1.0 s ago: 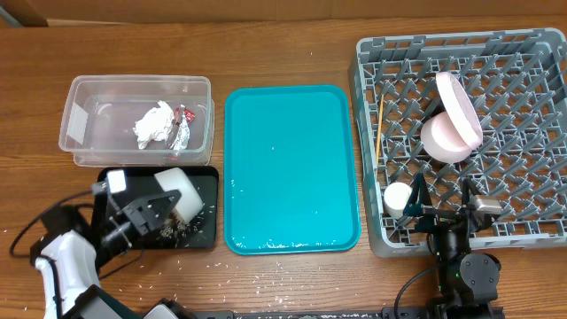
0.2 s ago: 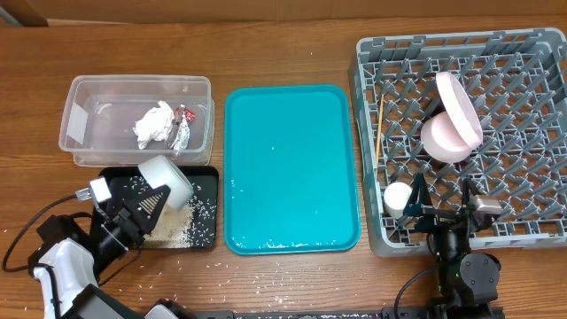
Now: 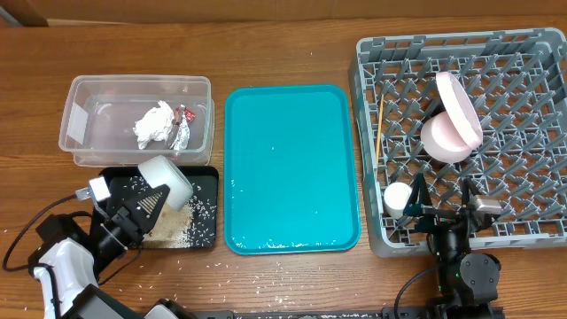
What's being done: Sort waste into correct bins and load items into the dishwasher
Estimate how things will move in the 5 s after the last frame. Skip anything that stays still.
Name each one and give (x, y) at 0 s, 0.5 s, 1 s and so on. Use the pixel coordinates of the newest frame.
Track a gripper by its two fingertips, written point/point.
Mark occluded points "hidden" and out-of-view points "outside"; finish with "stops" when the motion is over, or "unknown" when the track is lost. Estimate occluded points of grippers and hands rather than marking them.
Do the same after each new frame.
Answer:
white bowl: (166, 182) (283, 131) (378, 95) (400, 102) (391, 112) (385, 115) stops
white rice: (167, 223) (167, 223) (159, 214) stops
robot's left gripper: (168, 187)/(168, 187) (288, 143)/(288, 143) (402, 94)/(402, 94) (416, 101)/(418, 100) (371, 92)/(382, 82) (272, 119)/(312, 109) (132, 233)/(193, 233) (121, 179)/(186, 187) (153, 182)/(206, 189) (166, 185)/(214, 191) (166, 185)/(214, 191)

